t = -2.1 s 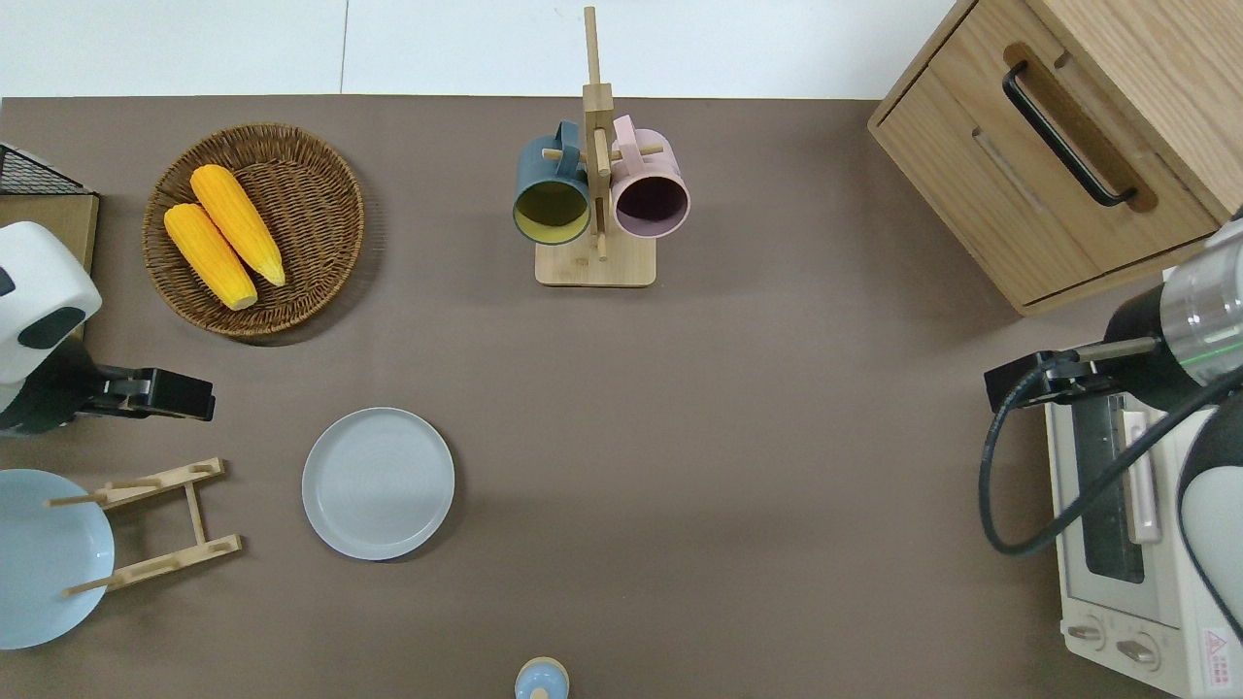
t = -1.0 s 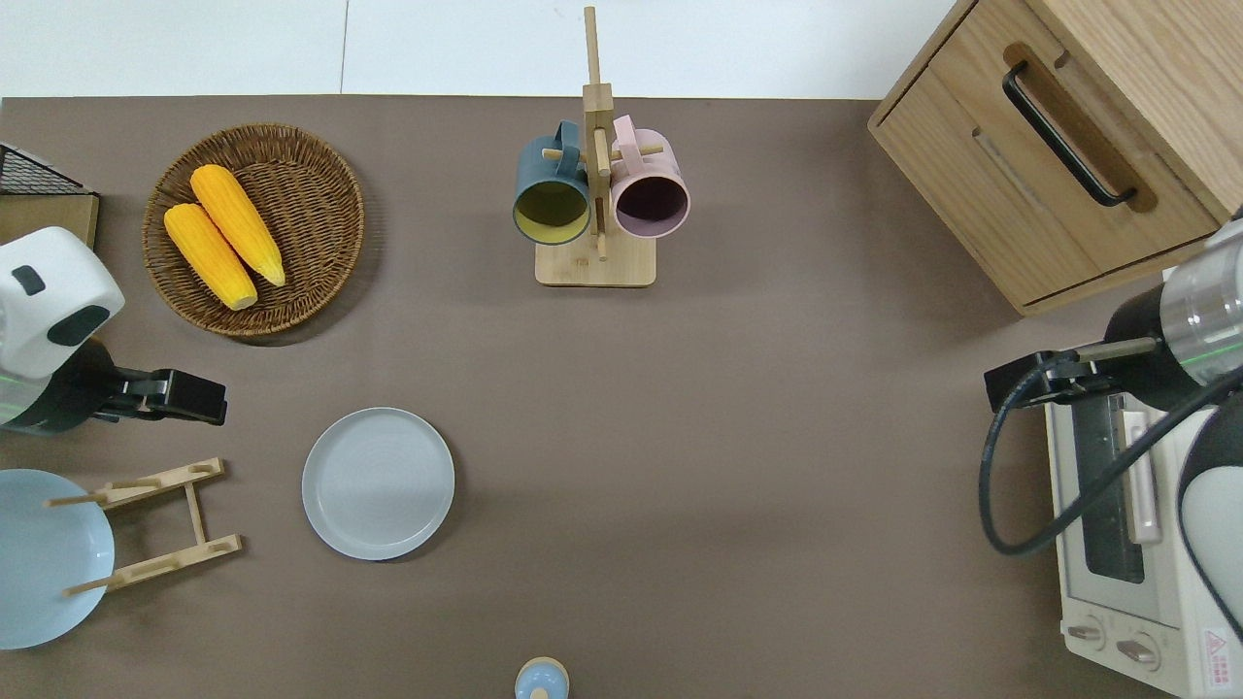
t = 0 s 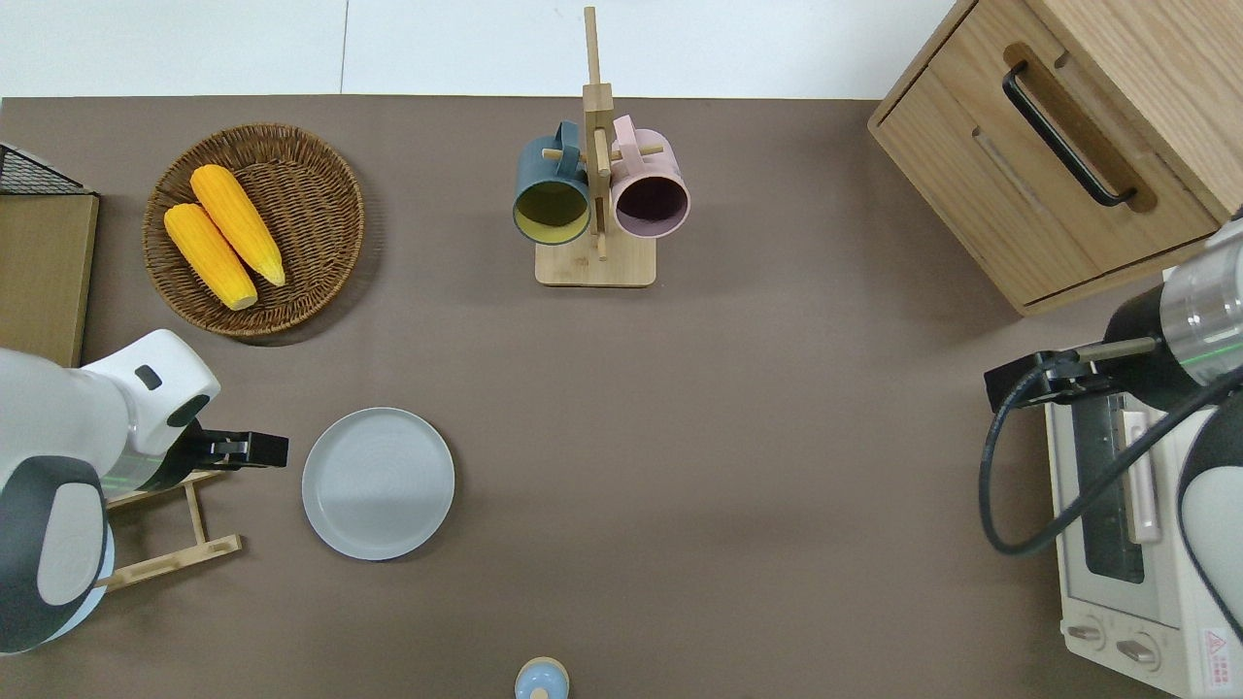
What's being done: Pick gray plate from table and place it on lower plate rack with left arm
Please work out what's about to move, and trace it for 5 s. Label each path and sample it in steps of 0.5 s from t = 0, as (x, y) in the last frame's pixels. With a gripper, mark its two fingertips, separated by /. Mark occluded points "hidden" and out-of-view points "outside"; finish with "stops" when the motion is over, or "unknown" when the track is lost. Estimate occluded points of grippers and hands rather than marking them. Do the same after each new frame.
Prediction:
gray plate: (379, 483) (379, 483) (379, 483) (379, 483) (379, 483) (379, 482) (376, 465) (357, 443) (331, 444) (301, 453) (211, 487)
left gripper: (286, 450)/(288, 454) (315, 472)/(315, 476) (334, 483)/(334, 487) (345, 482)/(347, 489) (340, 485)/(342, 489) (334, 484)/(336, 487) (326, 467)/(328, 470) (296, 436)/(298, 440) (263, 428)/(265, 433) (231, 429)/(233, 435) (174, 455)/(176, 460)

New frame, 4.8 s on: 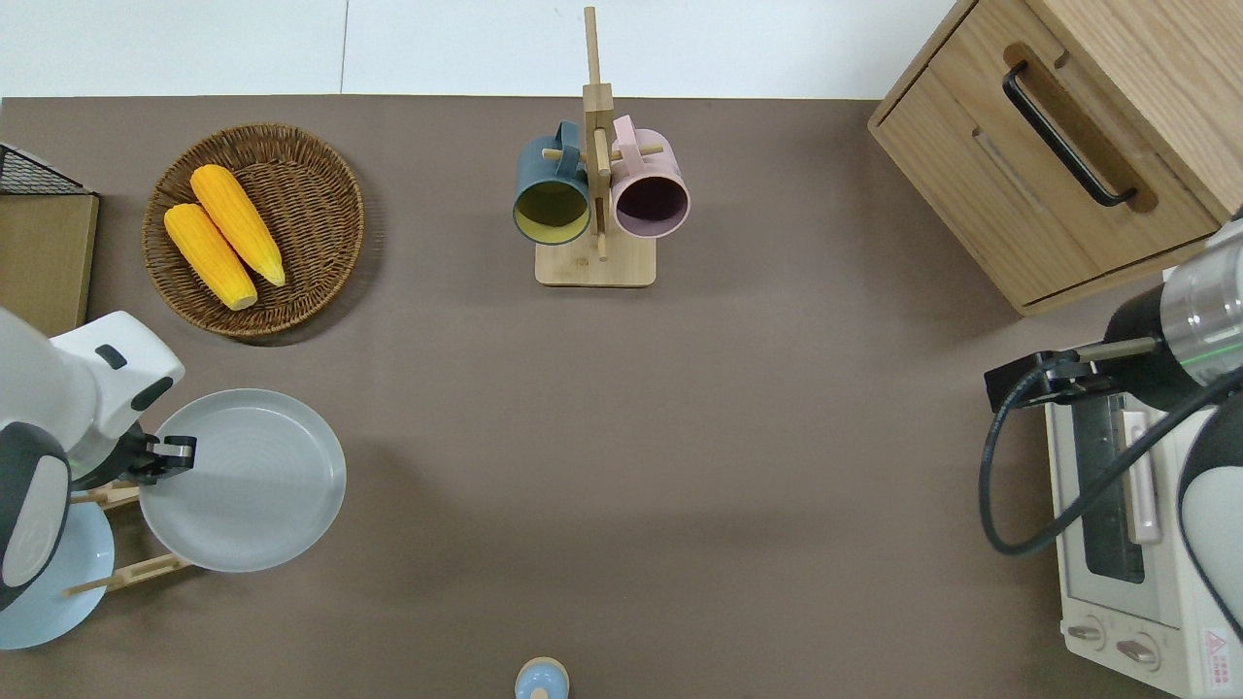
gray plate: (243, 480) (163, 497) (107, 514) (105, 520) (120, 532) (135, 532) (138, 524) stops
left gripper: (194, 450)/(196, 456) (143, 462)/(145, 466) (113, 471)/(117, 475) (129, 474)/(133, 477) (156, 486)/(160, 490) (173, 486)/(177, 490) (173, 479)/(186, 484) (171, 471)/(188, 477) (194, 455)/(209, 460) (222, 435)/(233, 439) (247, 407)/(251, 413)

